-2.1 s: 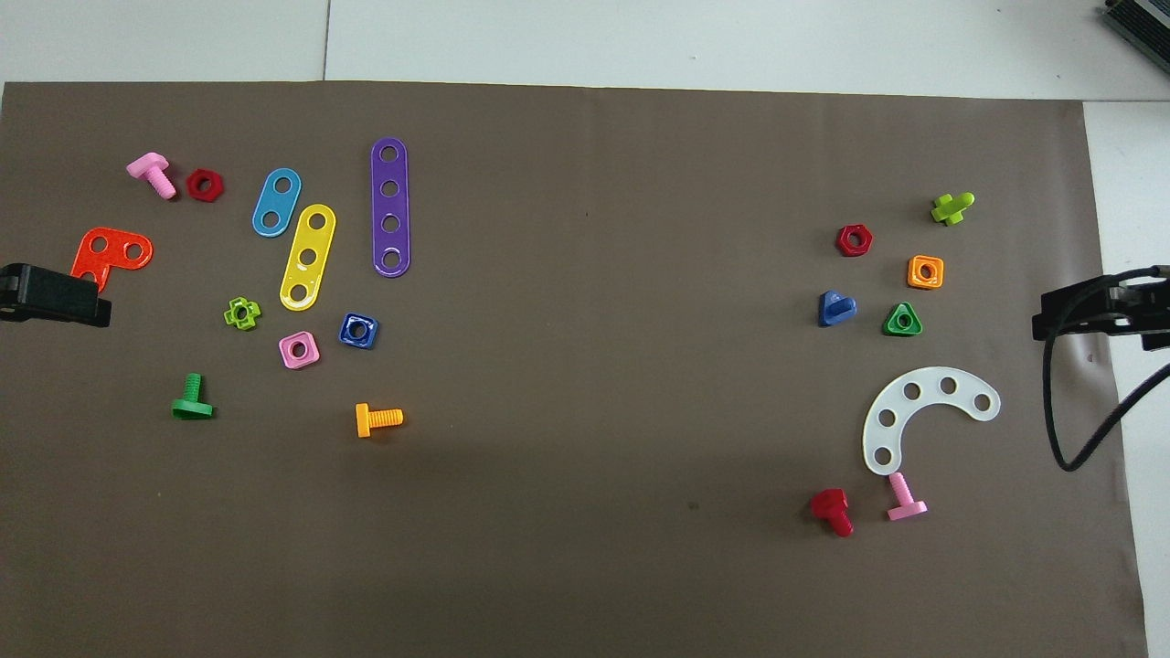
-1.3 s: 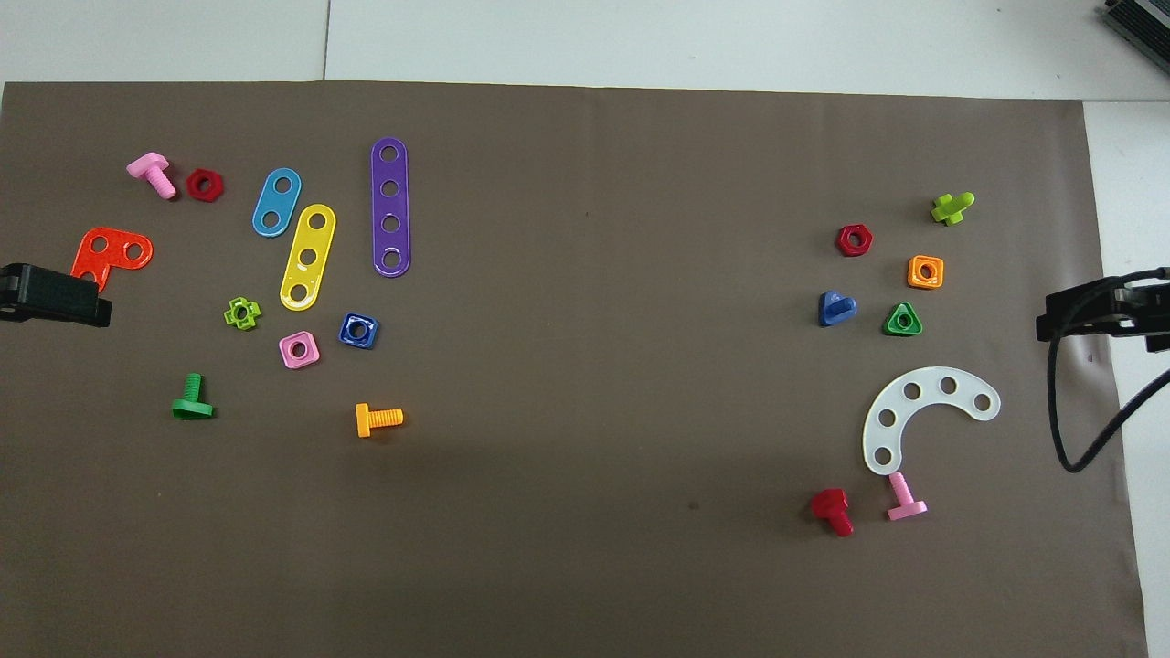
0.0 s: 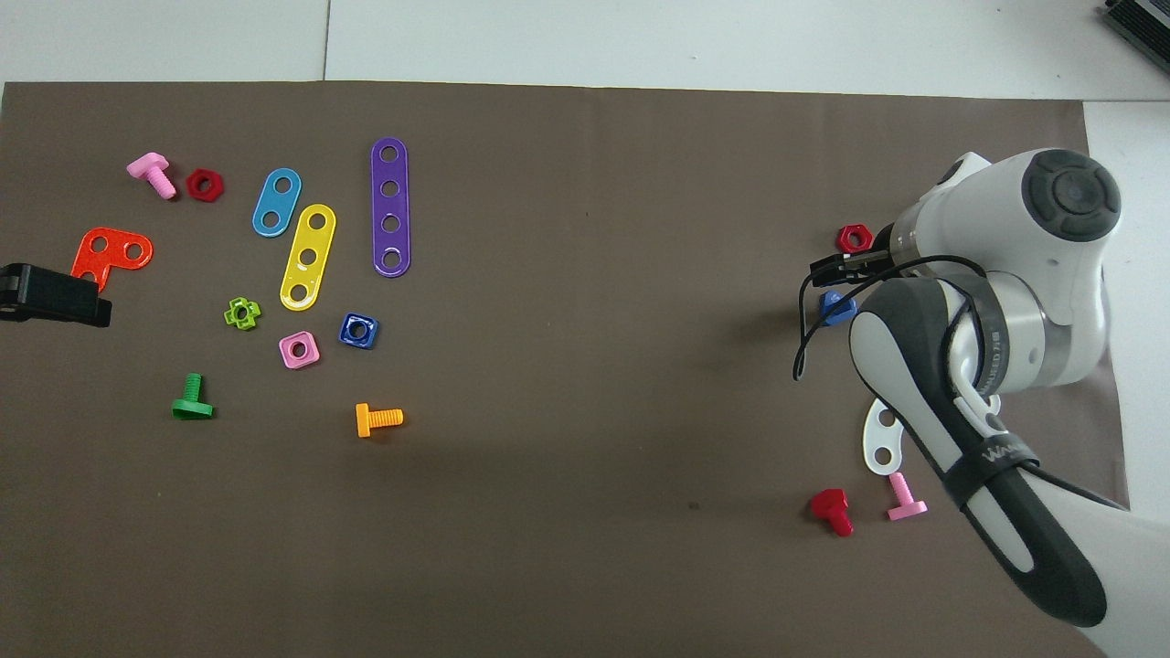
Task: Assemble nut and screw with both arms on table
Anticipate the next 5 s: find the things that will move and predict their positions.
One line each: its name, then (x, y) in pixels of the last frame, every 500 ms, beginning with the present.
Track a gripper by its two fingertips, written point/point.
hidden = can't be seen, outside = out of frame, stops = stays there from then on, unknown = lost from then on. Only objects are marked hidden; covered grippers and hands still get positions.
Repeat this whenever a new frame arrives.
blue triangular-head screw: (835, 309) (835, 309) (835, 309) (837, 302) (805, 284) (744, 269) hidden hidden hidden (578, 349) (578, 349)
robot's right gripper: (893, 289)/(828, 303) (883, 303)/(833, 318) (869, 304)/(829, 315) (850, 308)/(838, 311) (841, 280)/(828, 282) (716, 281)/(702, 282) (602, 306)/(587, 307) (575, 343)/(562, 344) (584, 355)/(568, 356) (648, 313)/(577, 307) (873, 253)/(790, 235)

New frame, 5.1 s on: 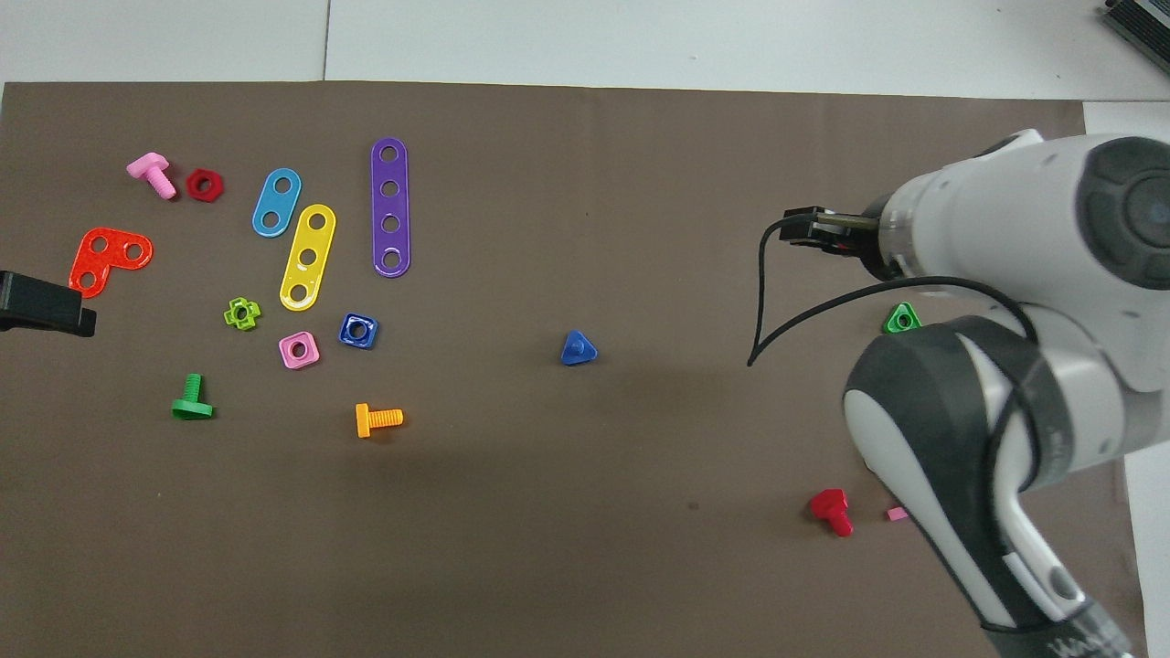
blue square nut: (358, 331) (358, 331) (358, 331) (358, 331) (358, 331) (358, 331) (357, 323) (375, 293) hidden hidden hidden
robot's left gripper: (77, 325)/outside (147, 308)/(47, 307) (205, 318)/(117, 314) (316, 320)/(245, 313) (357, 317)/(293, 309) (388, 327)/(329, 318) (373, 325)/(341, 320) (383, 275)/(350, 273) (528, 288)/(493, 293) (595, 323)/(561, 328) (590, 332)/(558, 337)
robot's right gripper: (917, 253)/(830, 236) (1127, 283)/(1018, 269) (1145, 329)/(1034, 321) (1111, 342)/(1006, 336) (1121, 348)/(1016, 341) (1127, 353)/(1021, 347) stops

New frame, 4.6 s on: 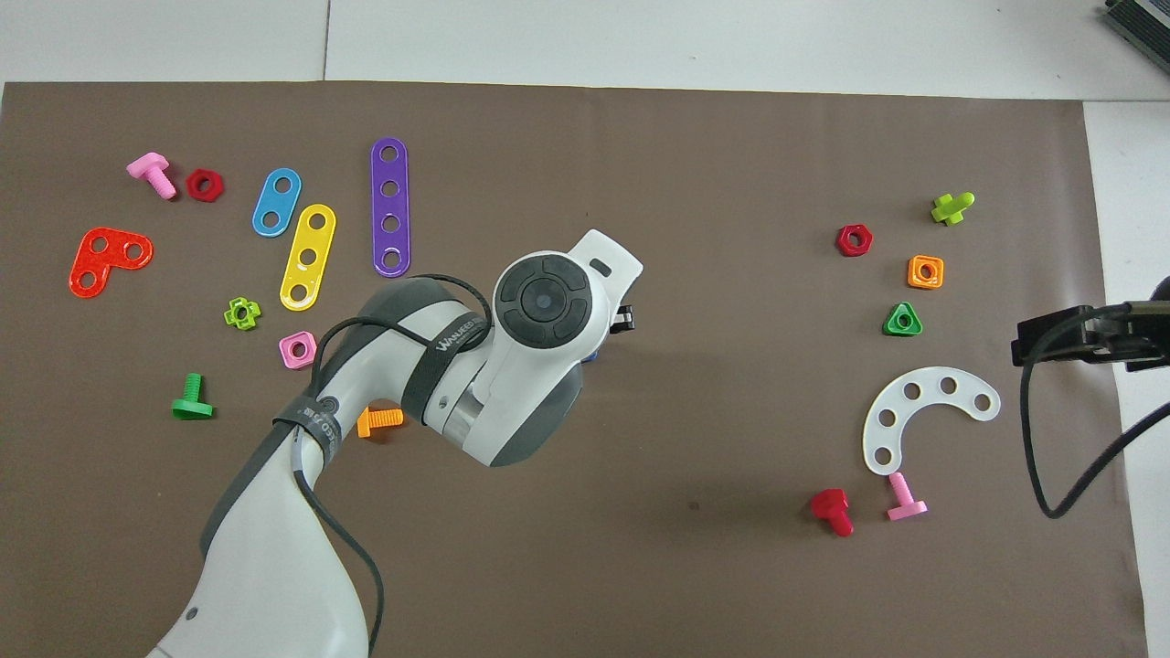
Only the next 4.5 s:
robot's left gripper: (593, 324)/(560, 329) (591, 333)/(559, 338) (592, 337)/(560, 341) (605, 334)/(548, 342) (565, 289)/(494, 299) (392, 259)/(312, 260) (196, 272)/(100, 272) (78, 268)/outside stops

